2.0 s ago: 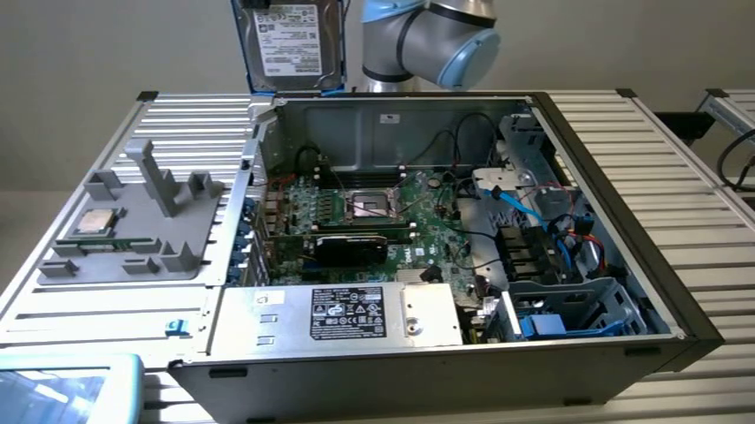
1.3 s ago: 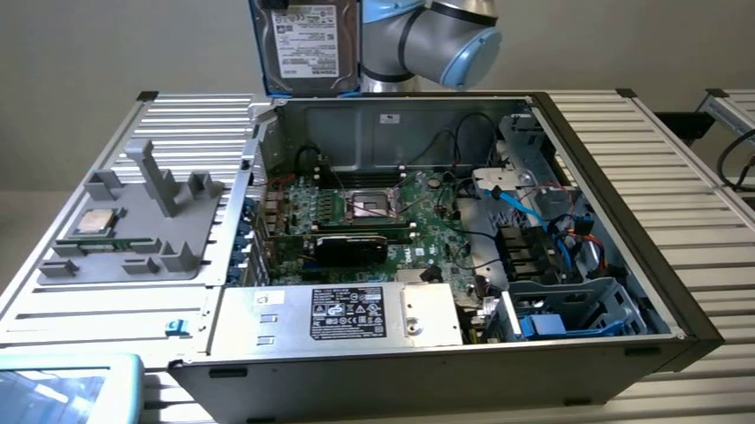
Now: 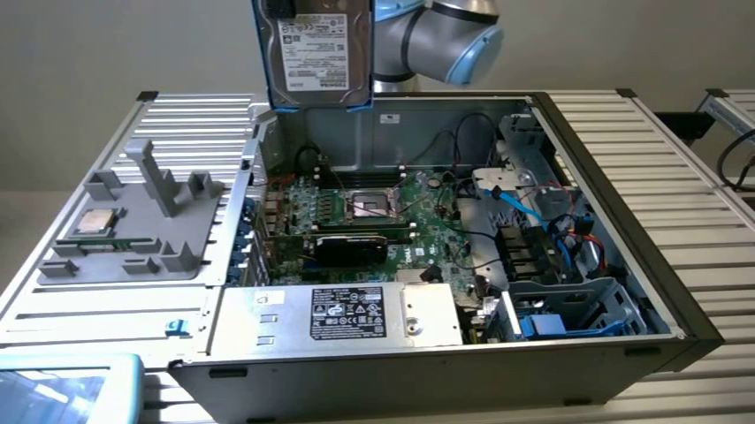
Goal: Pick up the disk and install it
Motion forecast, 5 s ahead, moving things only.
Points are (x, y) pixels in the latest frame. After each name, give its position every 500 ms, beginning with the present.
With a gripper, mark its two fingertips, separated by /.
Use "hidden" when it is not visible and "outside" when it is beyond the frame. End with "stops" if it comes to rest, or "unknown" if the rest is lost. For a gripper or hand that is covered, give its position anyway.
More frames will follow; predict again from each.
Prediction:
hard disk in blue caddy: (315, 27) (333, 29) (353, 29) (376, 29) (400, 28) (411, 30) (424, 33) (446, 34) (473, 35) (503, 35) (531, 35)
gripper: (285, 11)/(283, 21) (303, 11)/(301, 21) (322, 10)/(321, 21) (345, 9)/(346, 20) (368, 7)/(370, 18) (377, 9)/(379, 20) (388, 11)/(391, 23) (411, 12)/(417, 24) (438, 11)/(446, 23) (467, 11)/(476, 23) (495, 11)/(506, 23)

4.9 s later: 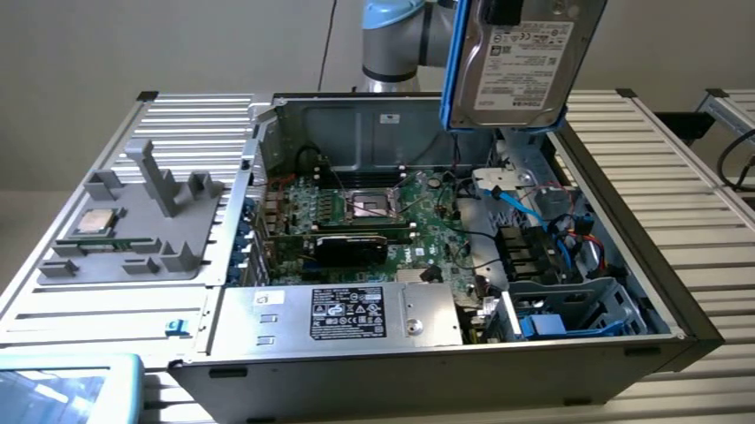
hard disk in blue caddy: (526, 35) (542, 38) (552, 41) (568, 44) (584, 47) (600, 50) (615, 55) (630, 59) (645, 62) (653, 65) (661, 68)
gripper: (490, 11)/(501, 23) (506, 13)/(519, 25) (514, 17)/(527, 31) (524, 21)/(539, 35) (546, 23)/(563, 37) (564, 25)/(582, 40) (576, 31)/(595, 47) (589, 37)/(611, 53) (604, 39)/(627, 56) (614, 41)/(637, 58) (620, 45)/(644, 63)

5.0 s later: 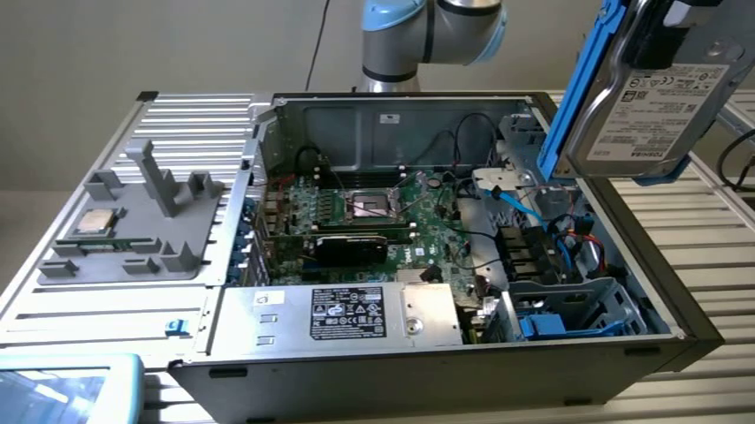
hard disk in blue caddy: (661, 68) (668, 74) (676, 80) (683, 85) (685, 87) (687, 90) (689, 92) (690, 94) (690, 94) (685, 101) (679, 110)
gripper: (620, 45)/(644, 63) (626, 50)/(650, 69) (633, 55)/(658, 74) (641, 59)/(667, 79) (646, 63)/(672, 84) (649, 67)/(674, 88) (650, 69)/(675, 90) (650, 69)/(675, 90) (650, 69)/(675, 90) (649, 72)/(673, 93) (641, 84)/(664, 106)

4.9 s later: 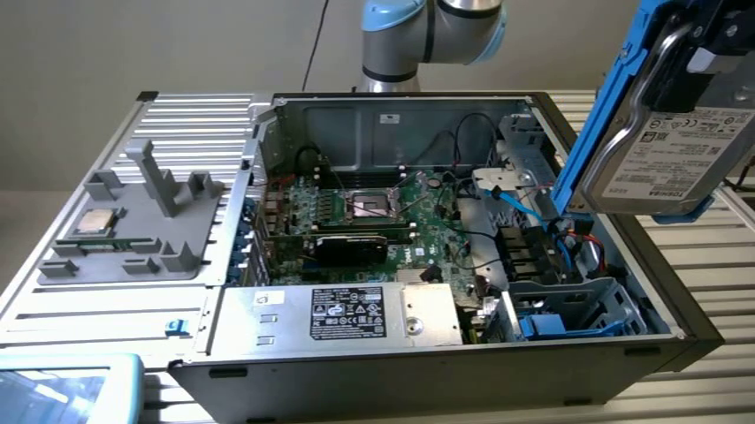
hard disk in blue caddy: (681, 107) (672, 120) (664, 133) (656, 145) (649, 155) (642, 165) (635, 175) (628, 183) (622, 191) stops
gripper: (642, 82)/(666, 103) (635, 94)/(657, 116) (628, 106)/(649, 129) (622, 118)/(642, 141) (616, 129)/(635, 152) (610, 139)/(628, 162) (604, 150)/(622, 173) (595, 160)/(611, 183) (589, 165)/(605, 189) stops

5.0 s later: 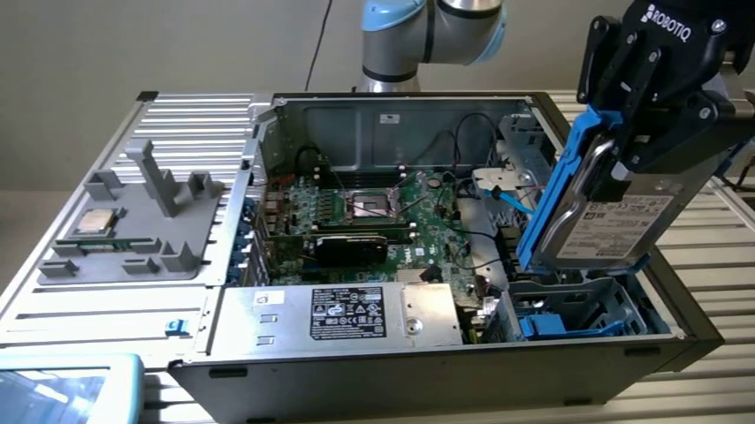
hard disk in blue caddy: (618, 196) (616, 198) (615, 200) (616, 201) (617, 203) (617, 206) (616, 210) (614, 216) (612, 223) (611, 229) (609, 236)
gripper: (586, 170)/(602, 194) (584, 172)/(600, 196) (584, 175)/(600, 199) (584, 176)/(600, 200) (584, 177)/(601, 202) (584, 179)/(601, 204) (584, 184)/(601, 209) (583, 193)/(599, 218) (581, 200)/(597, 226) (580, 204)/(596, 230) (580, 209)/(596, 236)

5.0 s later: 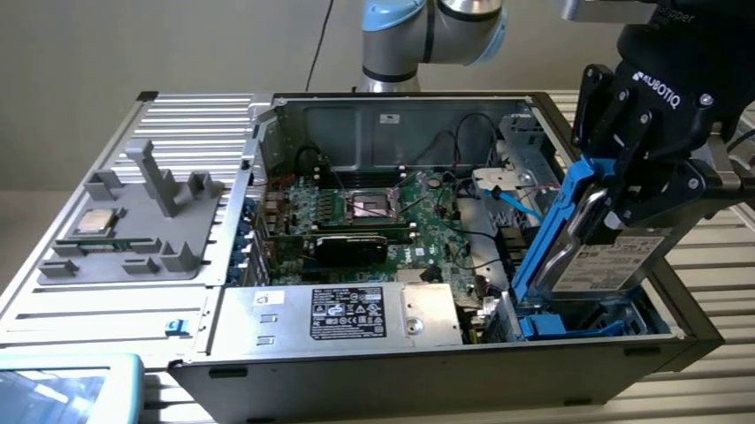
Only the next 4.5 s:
hard disk in blue caddy: (609, 236) (606, 241) (604, 245) (602, 248) stops
gripper: (580, 209)/(596, 236) (578, 215)/(594, 242) (577, 220)/(592, 246) (575, 223)/(590, 249) stops

